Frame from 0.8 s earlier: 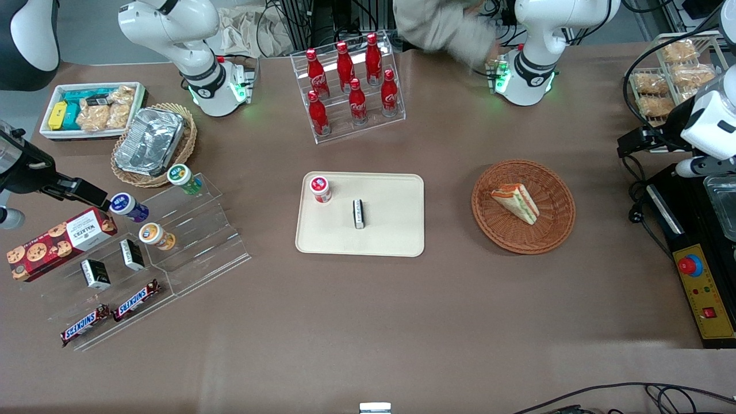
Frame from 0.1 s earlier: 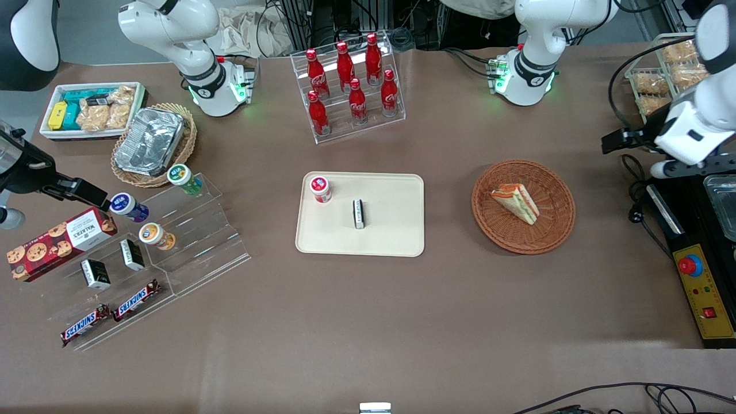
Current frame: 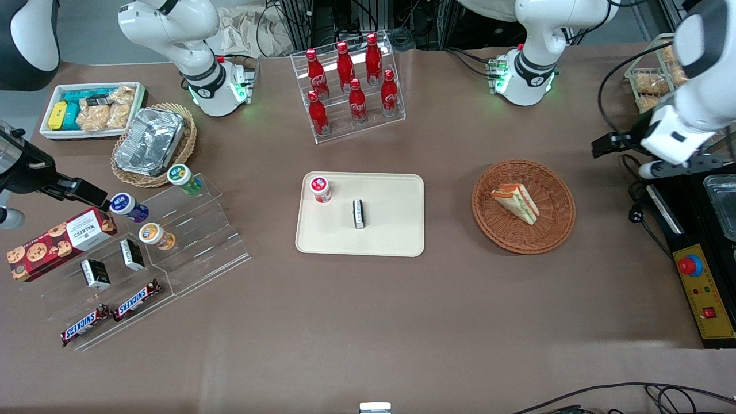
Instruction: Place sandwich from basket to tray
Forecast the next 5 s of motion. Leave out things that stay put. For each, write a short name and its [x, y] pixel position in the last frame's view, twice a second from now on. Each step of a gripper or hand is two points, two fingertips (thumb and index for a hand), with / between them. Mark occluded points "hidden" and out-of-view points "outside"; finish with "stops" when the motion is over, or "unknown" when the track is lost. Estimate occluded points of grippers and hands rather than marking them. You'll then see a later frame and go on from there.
wrapped triangular sandwich: [516, 202] [516, 202] [516, 202] [516, 202] [516, 202] [532, 196] [552, 188] [572, 180] [581, 171] [565, 166] [502, 170]
gripper: [595, 155]/[633, 149] [555, 169]/[585, 157] [528, 186]/[552, 167] [518, 209]/[534, 186] [509, 207]/[525, 185] [510, 204]/[517, 195] [531, 198]/[535, 193] [566, 176]/[572, 170] [589, 157]/[595, 152] [564, 156]/[571, 151] [498, 157]/[505, 154]

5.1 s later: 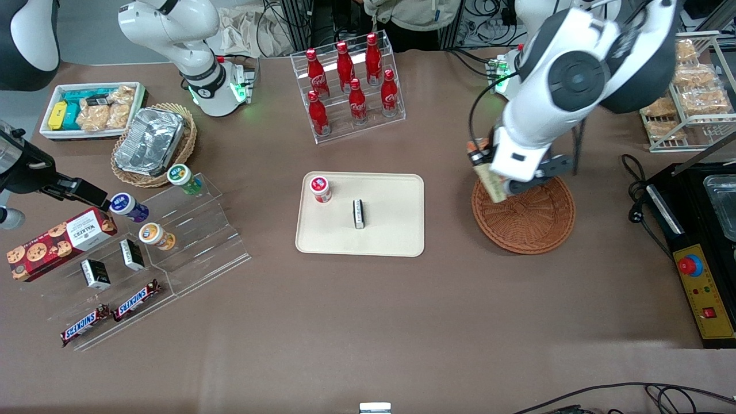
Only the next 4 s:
wrapped triangular sandwich: [489, 171] [450, 206] [407, 217] stops
person's hand: outside outside outside outside outside [379, 4]/[373, 12] [389, 4]/[382, 12] [399, 4]/[392, 11] [404, 3]/[397, 10]
gripper: [484, 161]/[491, 157] [439, 187]/[446, 185] [399, 197]/[406, 197] [390, 203]/[396, 203] [398, 204]/[407, 204] [416, 213]/[448, 208] [490, 205]/[528, 196] [573, 200]/[616, 193] unknown

